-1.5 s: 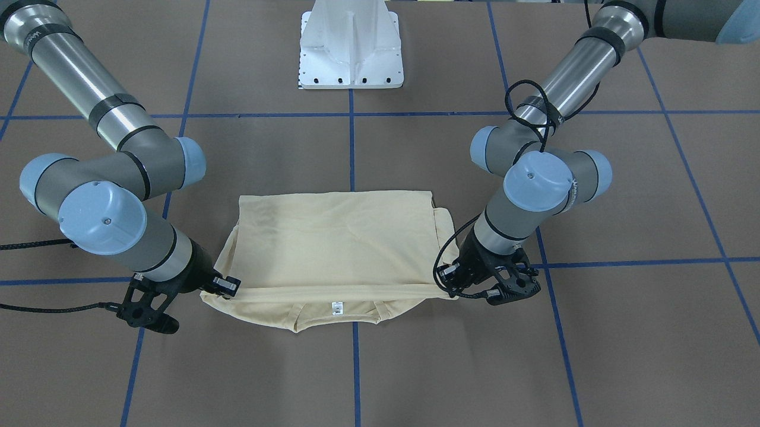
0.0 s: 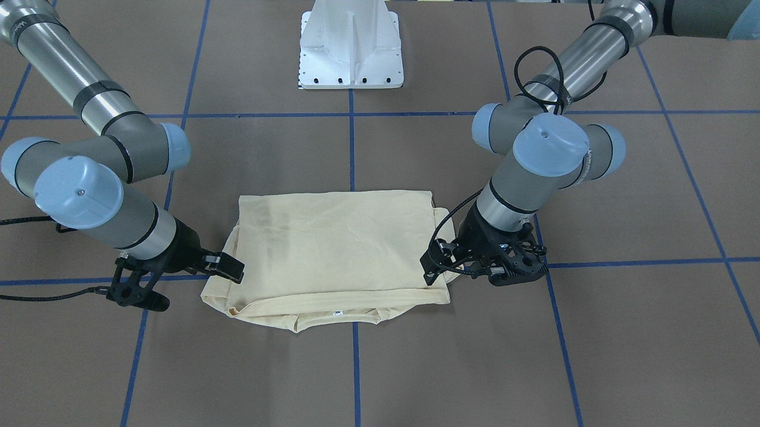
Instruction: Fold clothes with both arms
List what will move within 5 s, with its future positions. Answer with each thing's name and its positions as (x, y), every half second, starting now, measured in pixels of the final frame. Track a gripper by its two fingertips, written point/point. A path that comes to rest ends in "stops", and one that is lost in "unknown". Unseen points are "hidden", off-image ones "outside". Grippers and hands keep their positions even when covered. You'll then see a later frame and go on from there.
robot's left gripper: (469, 276)/(428, 282) (467, 262)/(424, 268) (467, 253)/(423, 258) (468, 252)/(424, 257) (472, 252)/(429, 257) stops
robot's right gripper: (239, 277)/(200, 270) (245, 216)/(208, 211) (264, 196)/(227, 192) (266, 195)/(234, 191) (256, 195)/(250, 194) (251, 190)/(251, 190) (242, 180)/(242, 180) (249, 197)/(243, 197) (257, 203)/(228, 199) (263, 206)/(228, 201) (261, 205)/(238, 202)

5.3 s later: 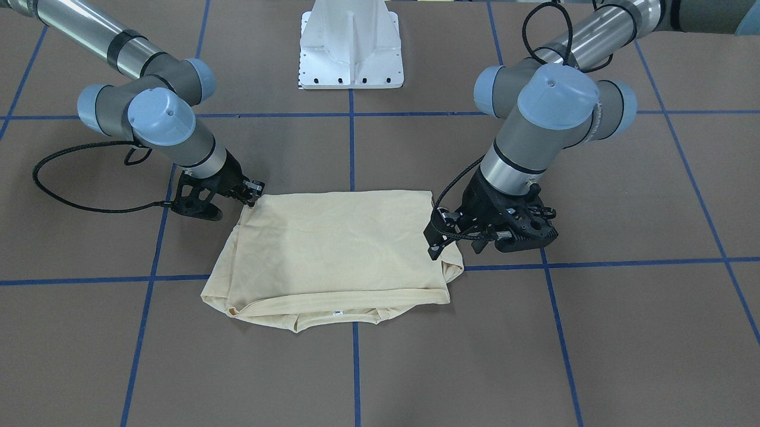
cream folded shirt: (335, 256) (333, 254) (323, 239) (306, 215) (288, 192) (285, 178) (284, 166) stops
robot's left gripper: (473, 252)/(433, 257) (473, 252)/(433, 257) (475, 253)/(434, 258) (477, 253)/(437, 258) (480, 253)/(440, 259) (485, 250)/(445, 255) (489, 247)/(449, 251) (489, 244)/(449, 249) (461, 204)/(423, 206) (401, 152)/(367, 155) (388, 139)/(356, 142)
robot's right gripper: (254, 203)/(249, 202) (250, 196)/(250, 196) (239, 171)/(239, 171) (231, 147)/(230, 147) (232, 107)/(232, 107) (245, 76)/(245, 76) (254, 68)/(250, 66) (271, 88)/(243, 75) (263, 118)/(224, 105) (237, 145)/(193, 139) (233, 157)/(188, 154)

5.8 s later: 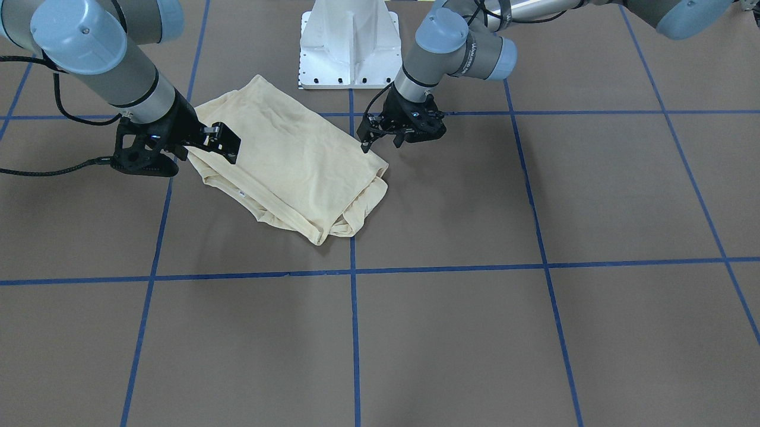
cream folded shirt: (284, 161) (284, 161) (284, 161) (284, 161) (284, 161) (285, 161) (285, 161) (292, 166) (307, 182) (323, 202) (339, 225)
robot's left gripper: (393, 147)/(363, 151) (397, 155)/(367, 159) (391, 160)/(363, 164) (392, 163)/(364, 167) (387, 165)/(366, 168) (385, 167)/(366, 170) (377, 167)/(368, 169) (375, 175)/(374, 175) (395, 206)/(394, 206) (396, 246)/(396, 246) (406, 285)/(406, 286)
robot's right gripper: (234, 160)/(188, 157) (233, 160)/(188, 157) (231, 161)/(186, 158) (231, 161)/(186, 158) (231, 161)/(185, 158) (230, 162)/(185, 159) (230, 162)/(184, 159) (229, 163)/(183, 159) (226, 166)/(181, 161) (223, 169)/(178, 163) (220, 171)/(175, 165)

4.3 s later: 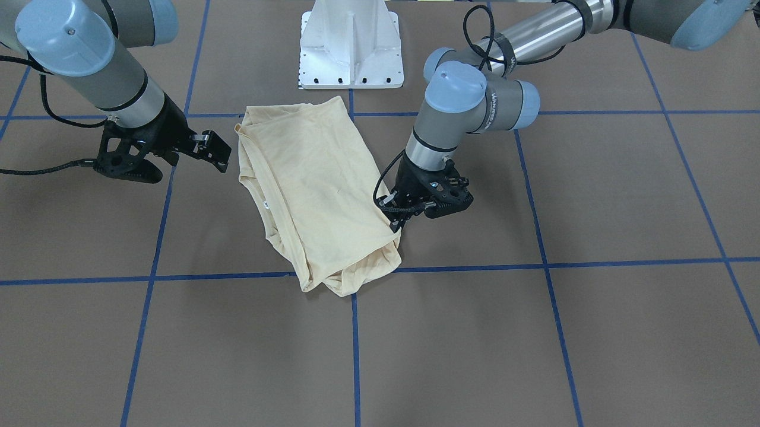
cream folded shirt: (317, 193) (333, 217) (345, 235) (351, 244) stops
robot's left gripper: (394, 231)/(394, 231) (403, 272)/(402, 272) (409, 302)/(408, 302) (413, 315)/(412, 315) (442, 319)/(412, 327) (473, 283)/(433, 292) (501, 250)/(461, 256) (503, 244)/(463, 250) stops
robot's right gripper: (224, 168)/(179, 162) (222, 170)/(176, 164) (219, 172)/(174, 166) (219, 172)/(174, 166) (225, 180)/(180, 177) (264, 180)/(219, 183) (311, 183)/(268, 188) (315, 180)/(275, 184) (311, 176)/(271, 180) (305, 175)/(266, 179) (301, 175)/(262, 179)

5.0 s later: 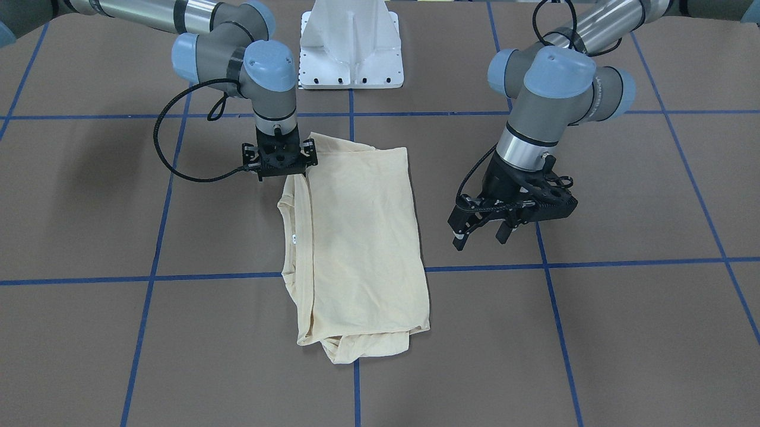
robot's left gripper: (498, 243)/(458, 249) (496, 243)/(456, 248) (494, 243)/(454, 248) (494, 243)/(454, 248) (493, 242)/(452, 247) (474, 231)/(435, 233) (434, 185)/(403, 186) (409, 155)/(380, 156) (408, 151)/(380, 154) stops
robot's right gripper: (301, 175)/(262, 179) (285, 178)/(246, 182) (271, 181)/(230, 185) (287, 201)/(243, 206) (300, 230)/(255, 238) (306, 234)/(262, 242) (310, 200)/(267, 206) (310, 178)/(267, 184) stops

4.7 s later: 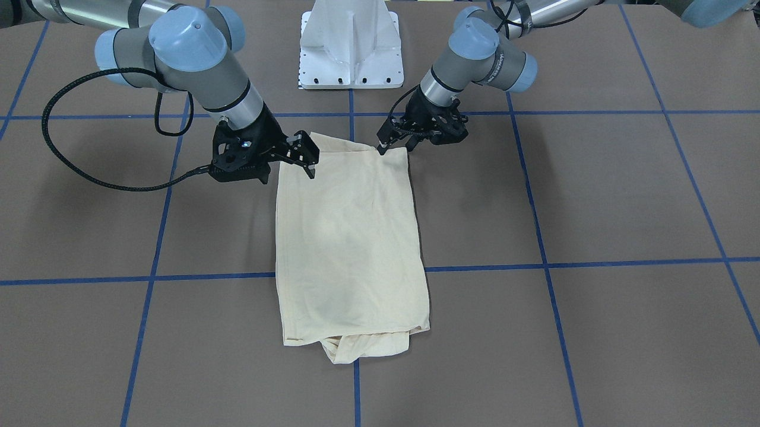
robot's left gripper: (406, 151)/(379, 153) (398, 153)/(381, 154) (394, 153)/(384, 154) (397, 153)/(384, 155) (398, 154)/(384, 156) (394, 157)/(389, 157) (390, 154)/(389, 154) (386, 144)/(385, 144) stops
robot's right gripper: (311, 176)/(268, 181) (311, 176)/(268, 181) (308, 177)/(266, 181) (307, 177)/(265, 182) (304, 178)/(262, 182) (303, 178)/(261, 182) (303, 178)/(260, 182) (309, 172)/(270, 169) (319, 161)/(284, 150) (318, 154)/(285, 142) (319, 150)/(285, 138)

